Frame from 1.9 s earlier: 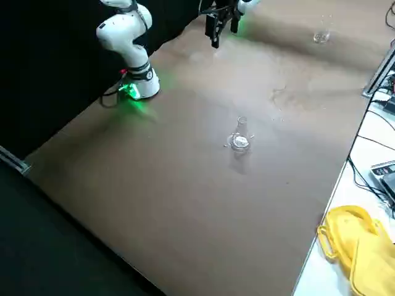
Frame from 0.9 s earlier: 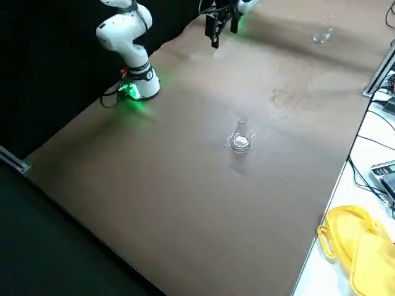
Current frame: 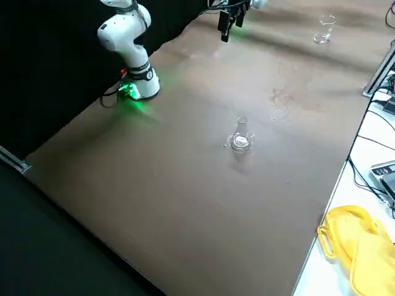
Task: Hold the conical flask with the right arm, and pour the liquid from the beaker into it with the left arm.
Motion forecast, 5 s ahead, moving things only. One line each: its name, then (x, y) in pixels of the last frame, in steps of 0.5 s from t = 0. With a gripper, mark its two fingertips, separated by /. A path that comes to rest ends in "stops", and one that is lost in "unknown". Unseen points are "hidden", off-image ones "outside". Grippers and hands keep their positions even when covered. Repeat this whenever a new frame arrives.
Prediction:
left gripper: (225, 41)/(239, 27) (221, 44)/(237, 29) (227, 57)/(239, 46) (233, 71)/(242, 64) (239, 84)/(242, 80) (242, 95)/(237, 86) (245, 107)/(231, 93) (246, 117)/(227, 101) (245, 124)/(225, 111) (244, 128)/(225, 116) (246, 126)/(227, 116)
right gripper: outside outside outside outside (320, 21)/(339, 27) (317, 23)/(337, 29) (315, 26)/(335, 31) (313, 28)/(333, 33) (313, 29)/(332, 34) (314, 29)/(334, 34) (318, 27)/(337, 31)

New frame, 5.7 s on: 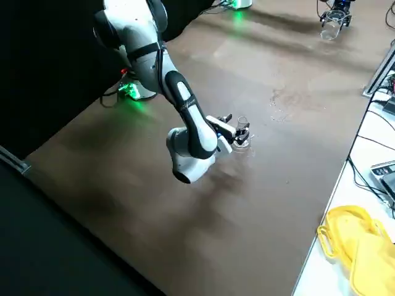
glass conical flask: (241, 136) (240, 134) (245, 127) (253, 119) (261, 110) (268, 93) (276, 74) (281, 58) (280, 56) stops
glass beaker: (333, 25) (333, 24) (328, 23) (320, 23) (312, 23) (308, 23) (304, 23) (300, 24) (299, 25) stops
left gripper: (248, 125)/(231, 115) (246, 121)/(236, 115) (252, 114)/(244, 109) (261, 104)/(254, 100) (271, 94)/(263, 91) (279, 78)/(271, 74) (286, 61)/(278, 57) (292, 46)/(284, 43) (290, 44)/(283, 41) stops
right gripper: (322, 23)/(342, 27) (323, 22)/(342, 27) (318, 22)/(337, 27) (310, 22)/(329, 27) (303, 22)/(321, 27) (299, 22)/(317, 28) (295, 22)/(313, 28) (292, 22)/(310, 29) (290, 23)/(308, 30) stops

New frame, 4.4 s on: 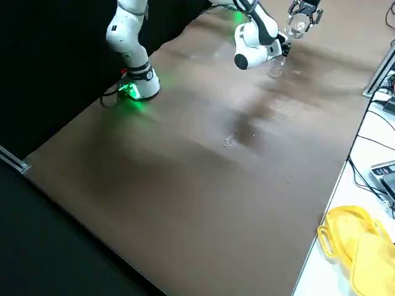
glass beaker: (297, 25) (297, 25) (296, 25) (294, 25) (293, 24) (292, 24) (291, 23) stops
right gripper: (289, 23)/(307, 31) (289, 23)/(306, 31) (288, 23)/(305, 31) (286, 22)/(303, 30) (285, 21)/(301, 30) (284, 20)/(301, 29) (283, 19)/(300, 28) stops

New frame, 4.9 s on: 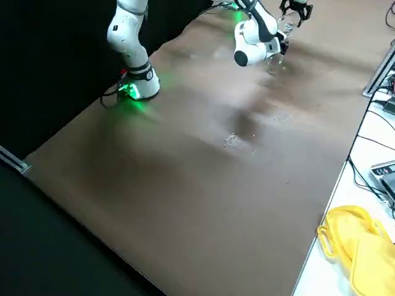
glass conical flask: (276, 52) (276, 52) (276, 52) (276, 52) (275, 51) (275, 51) (275, 51) (275, 51) (276, 53) (279, 64) (278, 82)
glass beaker: (288, 23) (287, 23) (287, 23) (287, 23) (287, 23) (287, 23) (291, 19) (295, 14) (303, 8) (322, 1) (330, 3)
left gripper: (288, 41)/(280, 38) (288, 41)/(280, 38) (288, 41)/(280, 38) (287, 41)/(280, 37) (287, 41)/(280, 37) (287, 41)/(280, 37) (287, 41)/(280, 37) (287, 41)/(280, 37) (288, 43)/(281, 39) (290, 53)/(283, 48) (289, 70)/(281, 66)
right gripper: (281, 18)/(299, 27) (281, 18)/(299, 26) (281, 17)/(299, 25) (281, 17)/(298, 25) (281, 17)/(298, 25) (281, 16)/(298, 25) (284, 13)/(301, 22) (287, 9)/(304, 18) (289, 7)/(306, 15) outside (323, 1)/(341, 7)

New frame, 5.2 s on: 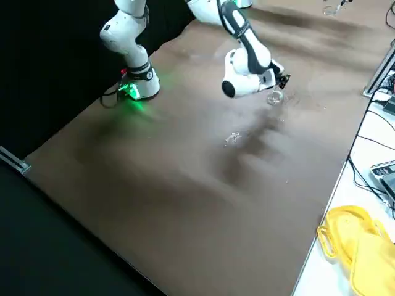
glass conical flask: (277, 89) (261, 104) (245, 118) (233, 129) stops
glass beaker: (333, 4) (328, 11) (323, 18) (319, 24) stops
left gripper: (289, 76)/(281, 73) (272, 91)/(264, 86) (255, 105)/(248, 100) (242, 117)/(234, 111) (243, 121)/(230, 111) (243, 124)/(225, 112) (252, 112)/(238, 100) (263, 96)/(254, 86) (272, 79)/(268, 71) (266, 60)/(269, 54) (257, 46)/(265, 34)
right gripper: (323, 1)/(341, 7) (319, 7)/(336, 14) (315, 14)/(331, 20) (313, 19)/(328, 26) (314, 18)/(330, 25) (316, 17)/(332, 24) outside outside outside outside outside

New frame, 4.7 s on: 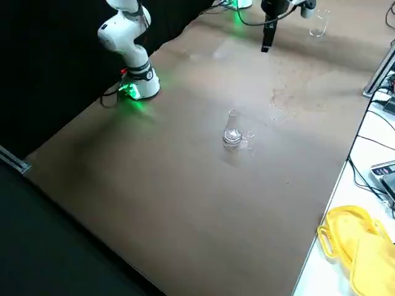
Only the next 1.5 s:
left gripper: (264, 52)/(269, 46) (251, 41)/(261, 24) (245, 35)/(256, 18) (241, 32)/(253, 16)

